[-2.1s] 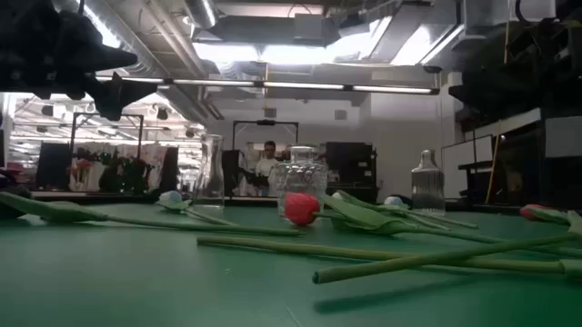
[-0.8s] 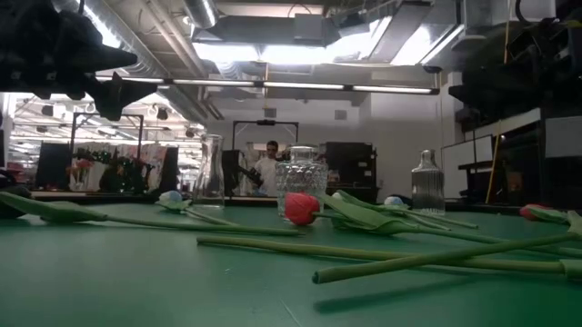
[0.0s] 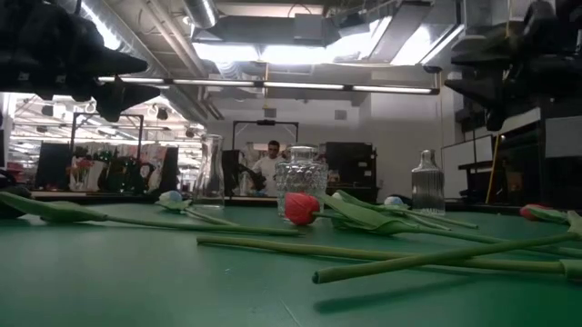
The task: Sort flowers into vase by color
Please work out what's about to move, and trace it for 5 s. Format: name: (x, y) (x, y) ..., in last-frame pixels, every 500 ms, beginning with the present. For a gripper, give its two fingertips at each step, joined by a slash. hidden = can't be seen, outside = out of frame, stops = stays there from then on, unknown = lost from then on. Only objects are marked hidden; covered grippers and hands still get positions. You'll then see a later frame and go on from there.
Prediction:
light blue tulip: (189, 208) (189, 208) (189, 208) (189, 208) (189, 208) (189, 208) (189, 208) (189, 208) (189, 208) (182, 205) (174, 202)
dark purple tulip: (105, 216) (105, 216) (105, 216) (105, 216) (105, 216) (105, 216) (105, 216) (105, 216) (105, 216) (99, 217) (92, 219)
robot's left gripper: (161, 93)/(149, 69) (162, 74)/(156, 36) (159, 102)/(162, 69) (161, 33)/outside (182, 57)/(199, 28) (159, 144)/(198, 136) (162, 182)/(204, 178) (161, 192)/(200, 191) (154, 213)/(194, 208) (160, 213)/(180, 211) (173, 203)/(174, 203)
robot's right gripper: (449, 57)/(445, 79) (452, 57)/(451, 78) (450, 61)/(450, 81) (447, 71)/(448, 91) (447, 73)/(448, 93) (446, 77)/(448, 96) (445, 82)/(447, 102) (445, 82)/(447, 101) (445, 86)/(447, 105) stops

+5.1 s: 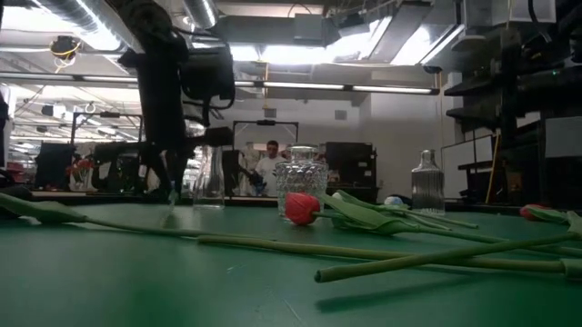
light blue tulip: (172, 202) (191, 116) (201, 56) (200, 36) (209, 35) (217, 51) (213, 77) (204, 107) (202, 110) stops
robot's left gripper: (174, 197)/(176, 197) (194, 131)/(195, 130) (205, 36)/(206, 35) (206, 22)/(207, 22) (216, 23)/(216, 23) (223, 42)/(223, 42) (214, 72)/(215, 72) (207, 93)/(208, 92) (208, 92)/(219, 92) (196, 75)/(215, 78) (180, 55)/(199, 54)

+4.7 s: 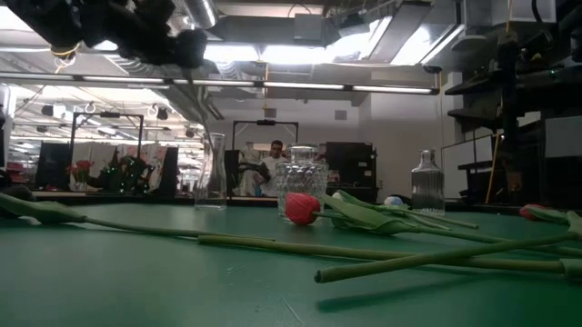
dark purple tulip: (91, 219) (91, 219) (91, 219) (91, 219) (91, 219) (91, 219) (91, 219) (91, 219) (91, 219) (94, 218) (101, 167)
robot's left gripper: (181, 59)/(201, 61) (191, 71)/(209, 70) (196, 86)/(213, 88) (193, 85)/(211, 89) (193, 87)/(211, 85) (198, 81)/(199, 54) (152, 90)/(130, 54) (106, 165)/(65, 149) (91, 213)/(39, 213) (74, 226)/(58, 227) (65, 186)/(64, 186)

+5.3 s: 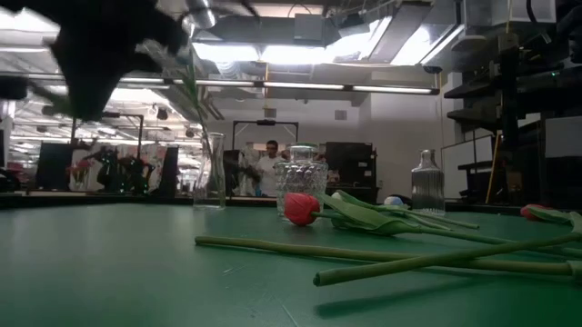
dark purple tulip: (105, 117) (184, 67) (233, 38) (248, 38) (266, 35) (278, 34) (286, 40) (293, 45) (285, 43) (279, 44) (276, 52)
robot's left gripper: (91, 115)/(90, 115) (172, 71)/(172, 71) (230, 29)/(230, 29) (239, 30)/(239, 30) (270, 23)/(270, 23) (284, 16)/(284, 16) (282, 28)/(282, 28) (292, 39)/(292, 39) (286, 37)/(286, 37) (274, 48)/(274, 48) (275, 33)/(274, 33)

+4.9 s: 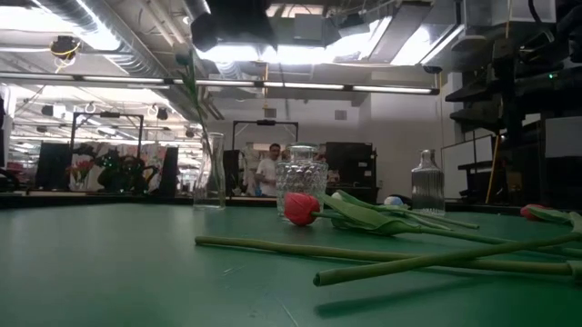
dark purple tulip: (277, 52) (272, 53) (270, 65) (278, 55) (274, 67) (284, 69) (290, 76) (295, 82) (298, 88) (300, 92) (302, 95)
red tulip: (391, 224) (391, 224) (391, 224) (391, 224) (391, 224) (391, 224) (391, 224) (391, 224) (386, 225) (379, 226) (375, 226)
robot's left gripper: (275, 39)/(275, 39) (270, 39)/(270, 39) (270, 57)/(270, 57) (273, 43)/(273, 43) (272, 58)/(272, 58) (283, 45)/(283, 45) (285, 66)/(285, 66) (296, 53)/(296, 53) (303, 71)/(303, 72) (306, 67)/(303, 70) (306, 66)/(304, 69)

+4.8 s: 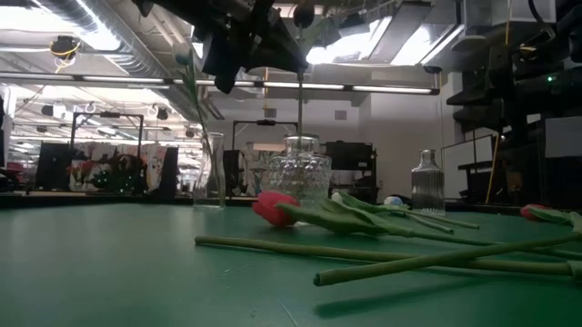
flower with long green stem: (482, 251) (482, 251) (482, 251) (482, 251) (482, 251) (482, 251) (482, 251) (482, 251) (485, 249) (490, 174) (495, 52)
robot's left gripper: (306, 66)/(304, 69) (309, 61)/(305, 67) (313, 53)/(303, 68) outside outside outside outside outside outside outside outside
robot's right gripper: (447, 103)/(454, 116) (446, 102)/(453, 115) (444, 97)/(452, 117) (451, 47)/(450, 77) (453, 3)/(451, 35) (429, 27)/(416, 62) (485, 59)/(442, 102) outside/(521, 178) outside/(563, 234) outside (494, 75)/(491, 75)

